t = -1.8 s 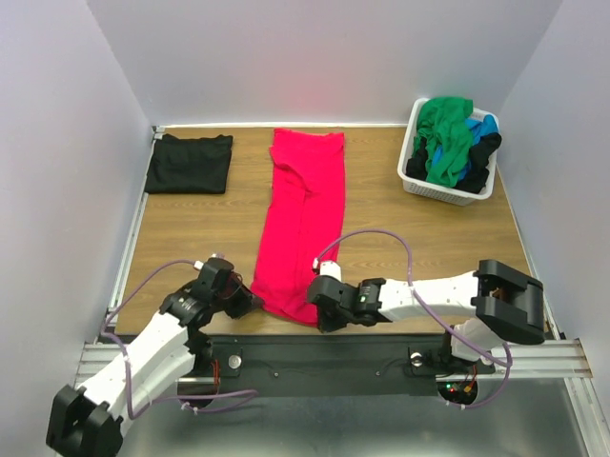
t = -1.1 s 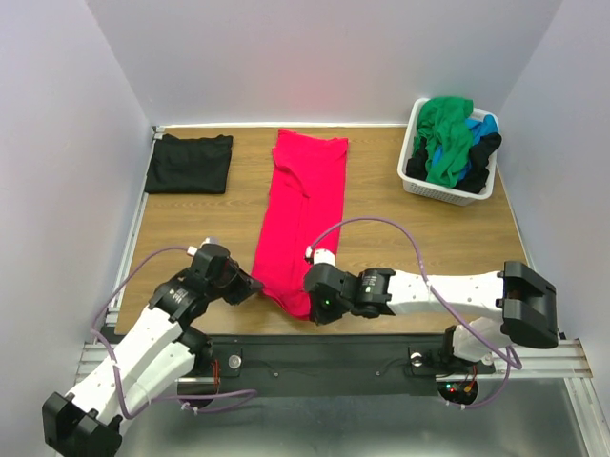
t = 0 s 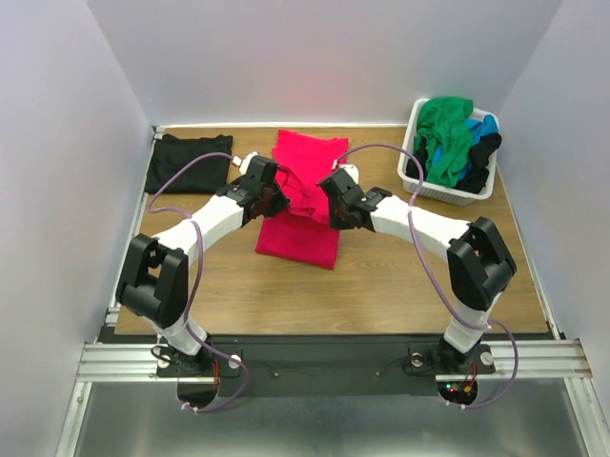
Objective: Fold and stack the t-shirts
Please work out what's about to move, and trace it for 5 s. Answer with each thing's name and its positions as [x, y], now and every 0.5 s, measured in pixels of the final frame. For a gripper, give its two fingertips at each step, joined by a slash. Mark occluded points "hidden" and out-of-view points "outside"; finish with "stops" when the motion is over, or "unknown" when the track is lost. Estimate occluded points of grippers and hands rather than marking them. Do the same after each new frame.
left gripper: [287, 206]/[290, 202] [285, 202]/[292, 196] [283, 199]/[294, 191] [276, 209]/[290, 199] [257, 244]/[272, 235] [244, 247]/[259, 234] [244, 245]/[259, 233] [248, 243]/[263, 232] [253, 243]/[266, 233] [259, 243]/[269, 236] [264, 243]/[268, 239]
right gripper: [330, 226]/[334, 228] [328, 220]/[331, 214] [327, 215]/[328, 200] [325, 215]/[324, 190] [321, 224]/[317, 190] [300, 232]/[321, 182] [308, 216]/[340, 169] [326, 201]/[374, 162] [330, 220]/[369, 201] [330, 250]/[350, 258] [328, 251]/[339, 258]

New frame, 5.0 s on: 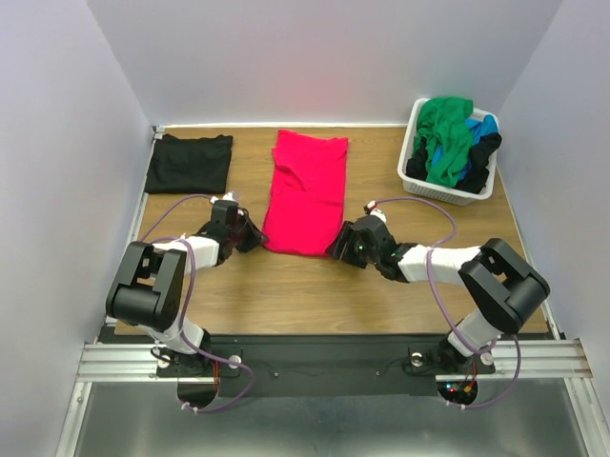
red t-shirt: [306, 195] [307, 207] [311, 219] [313, 214] [312, 213] [311, 214] [310, 217] [309, 218] [307, 213] [309, 207] [311, 202]
left gripper: [264, 243]/[268, 239] [266, 259]/[269, 255] [276, 256]/[278, 252] [276, 226]/[278, 222] [278, 202]/[280, 198] [275, 195]/[277, 191] [265, 212]/[268, 208] [261, 216]/[264, 212] [272, 190]/[275, 186] [282, 175]/[288, 170] [283, 169]/[298, 159]
right gripper: [328, 251]/[338, 258] [335, 266]/[338, 268] [342, 262]/[344, 265] [343, 239]/[345, 242] [350, 220]/[352, 223] [354, 216]/[356, 219] [350, 231]/[352, 234] [347, 235]/[349, 238] [349, 209]/[351, 212] [354, 196]/[360, 201] [355, 186]/[373, 196]

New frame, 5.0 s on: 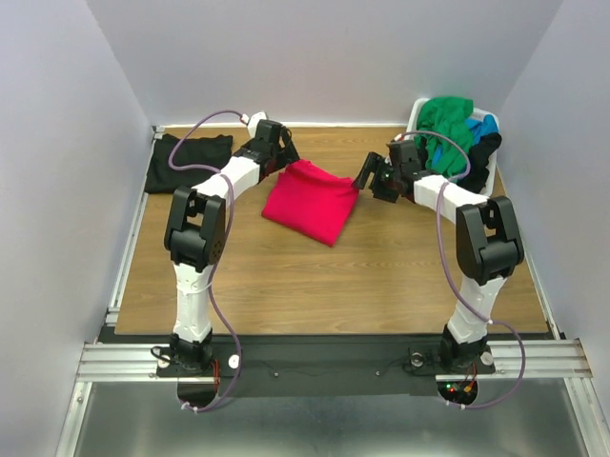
red t-shirt: [311, 202] [311, 202] [311, 203] [309, 202] [314, 227] [315, 230] [315, 230] [322, 229] [297, 214] [237, 177] [207, 158]
left gripper: [283, 169]/[298, 159] [274, 175]/[291, 169] [295, 173]/[317, 167] [294, 175]/[315, 169] [283, 210]/[305, 202] [277, 223]/[294, 216] [272, 232]/[283, 227] [295, 223]/[299, 220] [277, 194]/[281, 191] [217, 134]/[220, 131] [194, 108]/[198, 105]
right gripper: [355, 186]/[373, 196] [343, 188]/[365, 193] [327, 190]/[350, 197] [325, 192]/[348, 198] [333, 216]/[356, 219] [349, 227]/[374, 234] [366, 236]/[393, 248] [370, 242]/[396, 254] [374, 244]/[400, 257] [381, 249]/[404, 261] [384, 248]/[407, 260]

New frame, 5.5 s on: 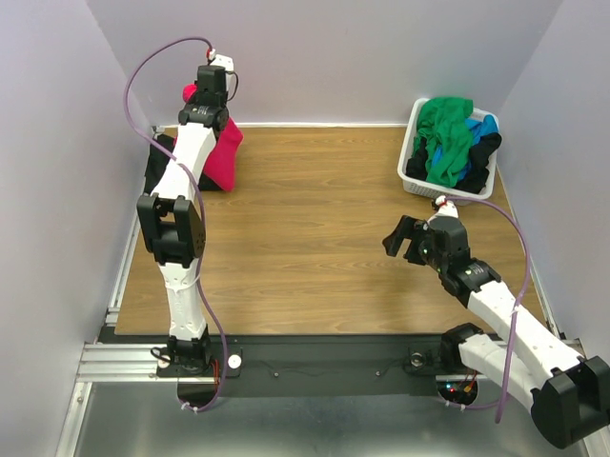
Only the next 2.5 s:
red t-shirt: [206, 148] [202, 153] [191, 156] [180, 160] stops
left gripper: [195, 95]/[199, 92] [181, 107]/[184, 104] [159, 122]/[163, 120] [142, 122]/[163, 118] [148, 123]/[199, 113] [209, 188]/[259, 172]

